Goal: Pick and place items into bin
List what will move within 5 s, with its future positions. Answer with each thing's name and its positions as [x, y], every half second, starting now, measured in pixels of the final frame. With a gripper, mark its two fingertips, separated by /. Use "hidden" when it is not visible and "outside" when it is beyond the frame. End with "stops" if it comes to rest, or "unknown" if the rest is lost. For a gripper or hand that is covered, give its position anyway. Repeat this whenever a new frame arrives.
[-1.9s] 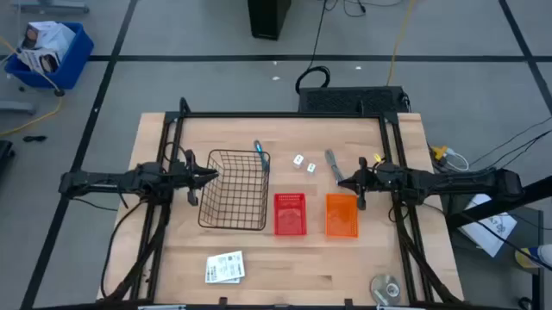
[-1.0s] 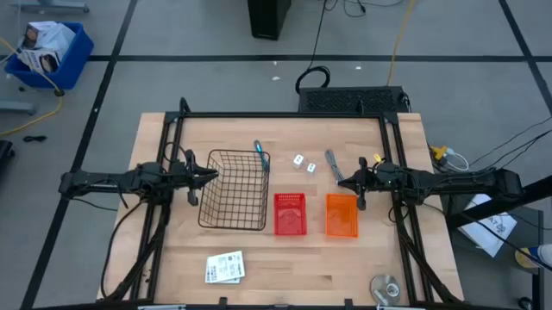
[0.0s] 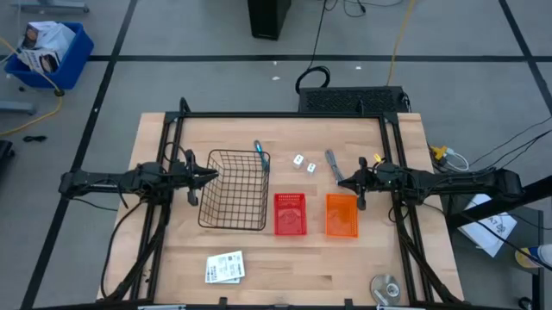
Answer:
robot's left gripper: [218, 171]/[219, 174] [218, 171]/[219, 174] [216, 167]/[216, 169] [207, 185]/[205, 187] [203, 197]/[200, 199] [204, 194]/[201, 197] [212, 180]/[211, 182] [213, 174]/[212, 177] stops
robot's right gripper: [339, 185]/[339, 185] [338, 184]/[338, 184] [338, 174]/[338, 174] [344, 186]/[344, 186] [327, 202]/[327, 202] [321, 172]/[323, 169] [331, 163]/[336, 157] [336, 167]/[341, 161] [335, 174]/[340, 169] [333, 177]/[338, 172] [330, 172]/[330, 171]

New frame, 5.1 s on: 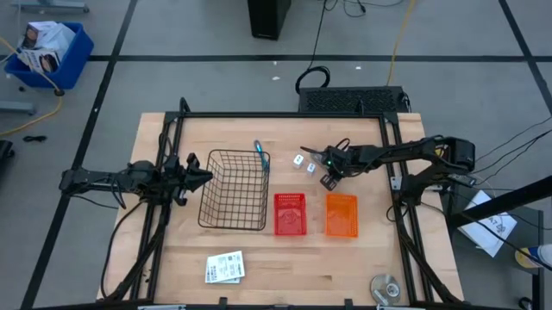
gray utility knife: [326, 167] [323, 155] [314, 144] [292, 144] [264, 161] [249, 170] [247, 179] [246, 186] stops
robot's left gripper: [214, 174]/[213, 176] [213, 173]/[213, 175] [214, 166]/[213, 170] [213, 160]/[212, 168] [213, 159]/[211, 167] [213, 159]/[211, 167] [211, 160]/[209, 169] [212, 161]/[209, 170] stops
robot's right gripper: [329, 171]/[329, 171] [328, 163]/[328, 162] [315, 147]/[315, 147] [294, 152]/[294, 152] [268, 167]/[268, 166] [255, 175]/[255, 174] [253, 179]/[254, 176] [250, 176]/[252, 167] [273, 155]/[276, 146] [303, 161]/[310, 147] [308, 168]/[316, 153]

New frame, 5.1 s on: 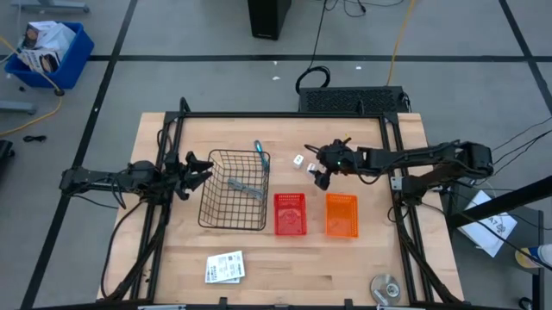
small white charger: [310, 168] [310, 168] [310, 168] [311, 167] [310, 164] [305, 178] [298, 192] [292, 205] [288, 209] [284, 214] [283, 214]
robot's right gripper: [307, 170]/[315, 156] [305, 175]/[313, 160] [306, 171]/[312, 160] [307, 168]/[311, 162] [305, 167]/[309, 160] [296, 183]/[298, 175] [293, 205]/[293, 197] [293, 209]/[292, 200] [291, 212]/[290, 203] [287, 210]/[286, 199] [290, 173]/[295, 163]

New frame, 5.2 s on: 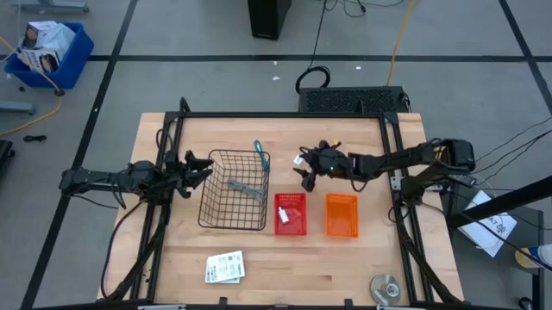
white charger: [298, 161] [298, 161] [298, 161] [298, 159] [296, 179] [293, 200] [294, 205] [294, 207] [295, 216] [296, 225] [296, 225]
robot's left gripper: [214, 161]/[213, 170] [214, 161]/[213, 170] [214, 160]/[214, 169] [215, 161]/[214, 170] [214, 161]/[214, 169] [215, 161]/[214, 169] [214, 160]/[213, 168] [214, 160]/[213, 168] [214, 161]/[213, 169] [209, 145]/[211, 153] [218, 109]/[227, 115]
robot's right gripper: [292, 167]/[298, 155] [294, 162]/[301, 150] [292, 163]/[299, 151] [292, 160]/[296, 154] [289, 168]/[292, 160] [290, 206]/[289, 196] [291, 212]/[291, 201] [290, 214]/[291, 202] [283, 210]/[284, 198] [284, 206]/[284, 194] [284, 211]/[285, 200]

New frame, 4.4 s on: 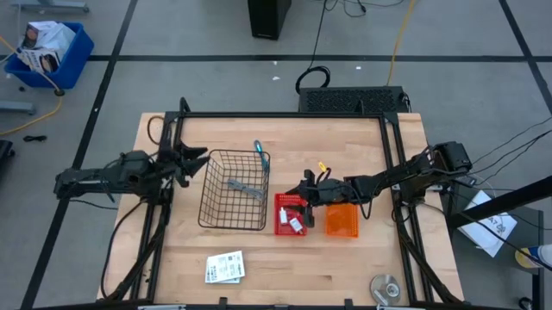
gray utility knife: [246, 188] [246, 188] [246, 188] [246, 188] [246, 188] [246, 188] [246, 188] [246, 188] [235, 193] stops
blue utility knife: [261, 156] [261, 156] [261, 156] [261, 156] [261, 156] [261, 156] [261, 156] [262, 157] [256, 159] [255, 143] [244, 154]
black wire basket: [235, 189] [235, 189] [235, 189] [235, 189] [235, 189] [235, 189] [235, 189] [235, 189] [227, 196] stops
robot's left gripper: [209, 148]/[211, 156] [219, 116]/[227, 123] [232, 105]/[241, 105] [242, 126]/[251, 126] [249, 138]/[259, 140] [250, 142]/[260, 145] [253, 150]/[263, 153] [254, 154]/[263, 157] [257, 154]/[257, 155] [258, 141]/[258, 141] [245, 149]/[245, 149]
robot's right gripper: [283, 206]/[284, 194] [284, 210]/[285, 198] [289, 214]/[290, 203] [293, 215]/[293, 204] stops

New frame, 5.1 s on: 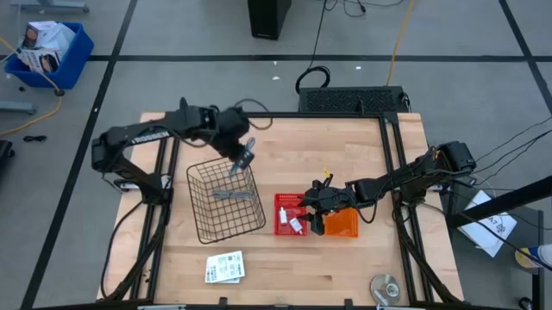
blue utility knife: [241, 158] [235, 184] [237, 189] [236, 190] [232, 188] stops
robot's left gripper: [242, 155]/[243, 156] [238, 182]/[239, 183] [246, 184]/[247, 185] [240, 183]/[242, 184] [239, 183]/[244, 188] [237, 187]/[241, 193] [228, 221]/[230, 229] [210, 250]/[211, 260] [202, 270]/[203, 282] [199, 279]/[199, 279] [201, 277]/[201, 277]
robot's right gripper: [295, 217]/[296, 206] [295, 217]/[295, 206] [294, 217]/[294, 206] [294, 217]/[294, 206] [293, 217]/[295, 206] [290, 224]/[289, 215] [301, 249]/[298, 240] [284, 260]/[284, 254] [266, 276]/[268, 271] [262, 271]/[265, 269] [261, 267]/[264, 265]

